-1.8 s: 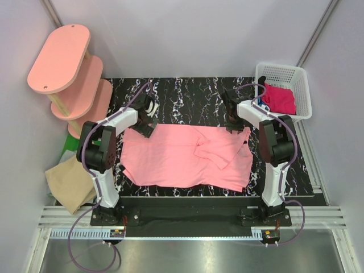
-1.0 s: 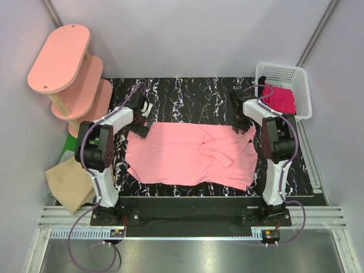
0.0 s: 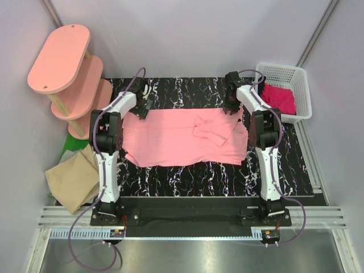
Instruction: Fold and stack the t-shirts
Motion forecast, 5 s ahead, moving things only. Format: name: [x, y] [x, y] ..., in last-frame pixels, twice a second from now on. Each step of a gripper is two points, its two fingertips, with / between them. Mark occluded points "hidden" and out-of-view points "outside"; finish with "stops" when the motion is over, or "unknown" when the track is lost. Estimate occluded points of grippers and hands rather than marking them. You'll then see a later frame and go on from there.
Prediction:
robot's left gripper: [125, 111]/[140, 118] [115, 104]/[133, 112] [109, 158]/[125, 167] [118, 153]/[132, 159] [124, 154]/[134, 158] [131, 154]/[131, 154] [125, 155]/[125, 155] [123, 156]/[123, 156] [122, 156]/[122, 156] [122, 156]/[122, 156] [117, 160]/[117, 160]
robot's right gripper: [227, 113]/[231, 114] [227, 106]/[238, 108] [234, 147]/[246, 149] [234, 152]/[245, 155] [235, 152]/[244, 155] [238, 152]/[242, 153] [236, 157]/[245, 160] [234, 163]/[242, 166] [236, 160]/[236, 160] [238, 159]/[238, 159] [238, 169]/[238, 169]

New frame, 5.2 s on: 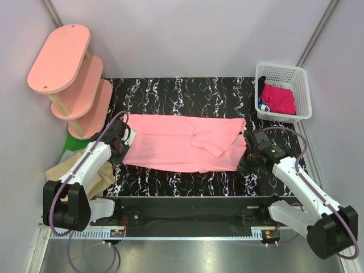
robot's left gripper: [116, 162]/[116, 162] [118, 149]/[118, 149] [120, 142]/[120, 142] [119, 137]/[119, 137] [112, 132]/[124, 140] [119, 140]/[130, 147] [117, 145]/[127, 152] [114, 149]/[124, 156] stops
robot's right gripper: [237, 170]/[237, 170] [236, 159]/[236, 159] [233, 142]/[233, 142] [235, 136]/[235, 136] [235, 138]/[235, 138] [231, 135]/[236, 137] [236, 124]/[245, 128] [222, 144]/[231, 147] [195, 149]/[204, 146] [201, 149]/[206, 147] [198, 147]/[203, 144]

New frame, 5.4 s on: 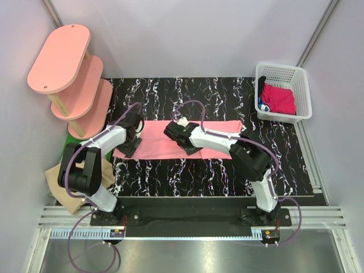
pink t-shirt: [180, 140] [180, 140] [180, 140] [180, 139] [180, 138] [179, 139] [179, 139] [179, 139] [179, 139] [180, 138] [181, 132]
robot's left gripper: [114, 149]/[125, 156] [114, 150]/[125, 157] [114, 152]/[125, 158] [114, 152]/[125, 158] [113, 151]/[124, 158] [109, 148]/[121, 155] [116, 135]/[128, 142] [126, 138]/[136, 145] [120, 140]/[128, 148] [131, 146]/[139, 154] [142, 158]/[150, 165]
robot's right gripper: [195, 151]/[200, 148] [197, 148]/[200, 146] [199, 145]/[199, 144] [202, 135]/[202, 135] [195, 135]/[206, 130] [211, 130]/[226, 130] [214, 150]/[228, 151] [215, 148]/[227, 150] [216, 148]/[227, 151] [222, 140]/[232, 143] [221, 120]/[229, 122]

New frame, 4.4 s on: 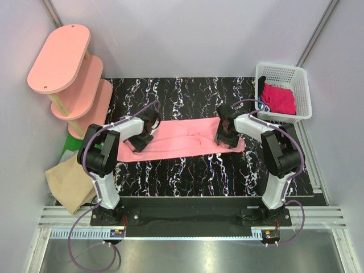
pink t-shirt: [180, 139] [181, 133] [183, 125] [187, 122] [186, 123] [182, 133] [182, 137] [184, 136] [187, 134] stops
robot's left gripper: [126, 142]/[134, 151] [140, 156]/[149, 164] [154, 158]/[161, 164] [142, 138]/[151, 145] [137, 138]/[145, 145] [137, 156]/[142, 164] [143, 163]/[148, 171] [151, 162]/[156, 169] [137, 120]/[145, 126] [100, 132]/[110, 132] [102, 136]/[111, 136]
robot's right gripper: [219, 144]/[230, 147] [222, 124]/[230, 126] [222, 105]/[231, 107] [225, 104]/[238, 106] [221, 95]/[235, 97] [217, 101]/[230, 104] [210, 108]/[221, 111] [213, 100]/[223, 104] [200, 82]/[218, 83] [168, 179]/[180, 162] [155, 195]/[164, 177]

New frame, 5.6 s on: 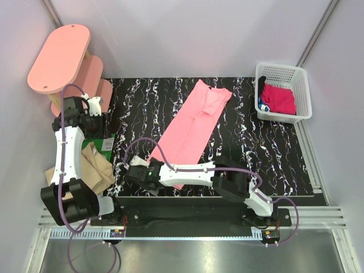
pink t-shirt: [188, 133] [188, 133] [188, 133] [188, 133] [188, 133] [188, 134] [189, 138] [189, 147] [186, 152] [180, 155] [184, 148]
robot's right gripper: [158, 186]/[167, 172] [157, 184]/[166, 172] [158, 179]/[167, 170] [159, 178]/[165, 172] [159, 179]/[164, 174] [162, 177]/[162, 176] [166, 180]/[166, 180] [170, 194]/[170, 194] [167, 192]/[167, 192] [154, 189]/[154, 189] [172, 157]/[172, 157]

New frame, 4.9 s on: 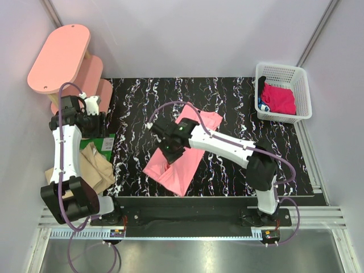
robot's left gripper: [98, 135]/[109, 135] [100, 135]/[110, 135] [103, 137]/[113, 137] [108, 141]/[118, 141] [125, 144]/[135, 147] [127, 146]/[136, 148] [127, 147]/[136, 149] [130, 148]/[139, 152] [131, 149]/[140, 154] [128, 148]/[137, 152] [127, 148]/[136, 152]
robot's right gripper: [170, 163]/[170, 163] [175, 147]/[175, 147] [183, 143]/[183, 143] [189, 128]/[206, 123] [165, 162]/[181, 151] [169, 163]/[184, 152] [183, 153]/[199, 145] [201, 150]/[218, 145] [190, 145]/[208, 141] [172, 156]/[188, 151] [169, 159]/[185, 154]

